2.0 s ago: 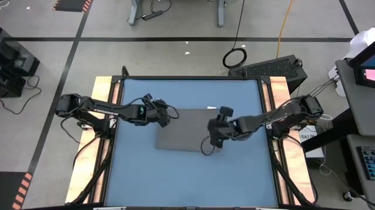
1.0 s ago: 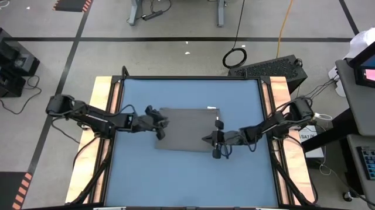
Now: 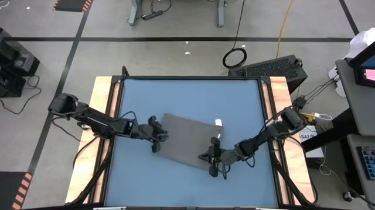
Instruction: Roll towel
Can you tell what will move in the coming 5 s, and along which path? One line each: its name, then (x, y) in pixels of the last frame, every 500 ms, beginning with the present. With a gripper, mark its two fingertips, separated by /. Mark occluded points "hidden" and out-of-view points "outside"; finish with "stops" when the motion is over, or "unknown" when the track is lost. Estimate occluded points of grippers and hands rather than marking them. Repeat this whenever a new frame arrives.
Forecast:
grey towel: (189, 141) (189, 141) (190, 138) (191, 136) (191, 135) stops
robot's left gripper: (168, 132)/(169, 136) (162, 144)/(163, 147) (162, 121)/(164, 124) (172, 129)/(173, 132) (169, 145)/(170, 148) (171, 132)/(172, 135) (167, 126)/(168, 129) (173, 140)/(174, 144) (169, 138)/(169, 142) (168, 154)/(168, 159) (173, 154)/(172, 166)
robot's right gripper: (198, 157)/(198, 157) (210, 138)/(210, 138) (213, 145)/(213, 145) (212, 145)/(212, 145) (219, 147)/(219, 147) (212, 156)/(212, 156) (207, 158)/(207, 158) (211, 155)/(211, 155) (205, 159)/(205, 159) (212, 168)/(211, 163) (209, 167)/(208, 157)

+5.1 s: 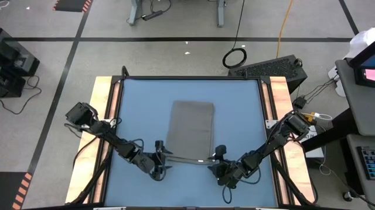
grey towel: (190, 132) (190, 132) (190, 132) (190, 132) (190, 135) (190, 142) (189, 145) (188, 145) (188, 149) (186, 155) (185, 156)
robot's left gripper: (173, 154)/(172, 167) (172, 154)/(171, 166) (171, 151)/(171, 163) (171, 154)/(170, 163) (171, 154)/(171, 155) (171, 166)/(171, 167) (170, 166)/(170, 166) (170, 163)/(170, 164) (168, 172)/(168, 173) (168, 185)/(168, 186) (166, 176)/(166, 177)
robot's right gripper: (208, 165)/(208, 157) (208, 161)/(207, 154) (207, 159)/(207, 159) (207, 159)/(207, 159) (207, 159)/(207, 159) (211, 169)/(211, 169) (210, 164)/(210, 164) (210, 161)/(210, 161) (210, 171)/(210, 171) (213, 186)/(212, 186) (211, 178)/(211, 178)

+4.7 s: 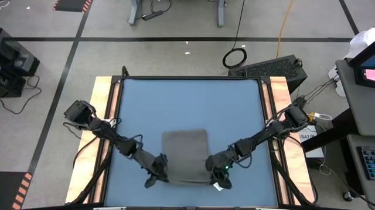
grey towel: (186, 157) (185, 156) (185, 155) (184, 155) (184, 155) (183, 154) (182, 153) stops
robot's left gripper: (167, 183)/(167, 184) (167, 174)/(167, 175) (167, 173)/(166, 174) (166, 172)/(166, 173) (166, 171)/(166, 173) (165, 168)/(164, 176) (164, 169)/(162, 180) (167, 170)/(167, 181) stops
robot's right gripper: (212, 185)/(212, 185) (210, 176)/(210, 174) (213, 173)/(212, 164) (206, 179)/(205, 170) (203, 178)/(203, 169) (202, 177)/(202, 169) (202, 176)/(202, 166) (202, 176)/(202, 166) (205, 175)/(205, 165) (206, 179)/(205, 168) (203, 176)/(203, 166)

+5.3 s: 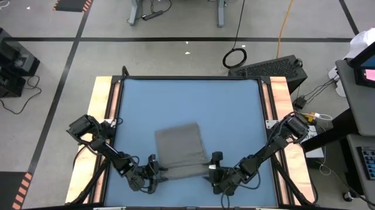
robot's left gripper: (165, 171)/(166, 180) (165, 171)/(166, 180) (166, 171)/(166, 181) (164, 171)/(164, 181) (168, 171)/(169, 182) (170, 168)/(170, 180) (168, 173)/(168, 174) (165, 174)/(165, 174) (162, 172)/(162, 172) (163, 171)/(163, 172) (159, 167)/(160, 173)
robot's right gripper: (203, 176)/(203, 164) (203, 176)/(202, 165) (201, 172)/(202, 164) (200, 168)/(200, 168) (198, 163)/(198, 162) (198, 162)/(198, 162) (198, 165)/(198, 164) (203, 172)/(200, 165) (196, 176)/(194, 165) (194, 170)/(194, 165) (193, 169)/(193, 168)

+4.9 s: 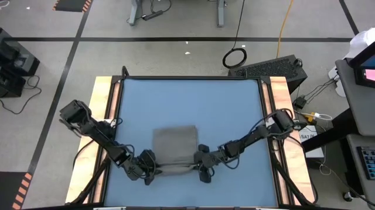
grey towel: (175, 151) (175, 149) (175, 147) (176, 148) (177, 148) (179, 146) (178, 145) (179, 144) stops
robot's left gripper: (160, 167)/(162, 173) (162, 166)/(161, 177) (165, 165)/(165, 178) (166, 165)/(166, 172) (168, 168)/(168, 168) (169, 165)/(169, 165) (168, 163)/(168, 163) (168, 163)/(168, 163) (168, 159)/(170, 162) (166, 154)/(167, 162) (163, 158)/(163, 168)
robot's right gripper: (193, 168)/(193, 168) (192, 164)/(192, 164) (191, 162)/(191, 161) (191, 162)/(192, 162) (197, 168)/(196, 164) (197, 178)/(195, 168) (192, 171)/(192, 163) (192, 167)/(191, 159) (194, 163)/(194, 156) (194, 162)/(195, 160) (195, 162)/(195, 160)

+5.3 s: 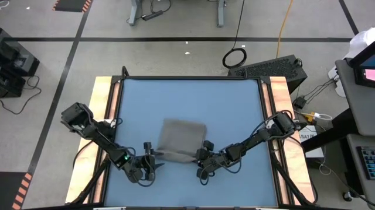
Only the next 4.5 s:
robot's left gripper: (164, 155)/(164, 164) (166, 150)/(166, 162) (167, 159)/(167, 160) (167, 162)/(167, 163) (167, 162)/(167, 163) (168, 160)/(168, 162) (167, 154)/(168, 162) (172, 157)/(171, 167) (171, 158)/(171, 168) (171, 153)/(172, 165)
robot's right gripper: (195, 162)/(195, 160) (195, 162)/(195, 160) (196, 167)/(196, 160) (199, 180)/(199, 169) (193, 168)/(194, 159) (192, 162)/(194, 155) (193, 163)/(193, 161) stops

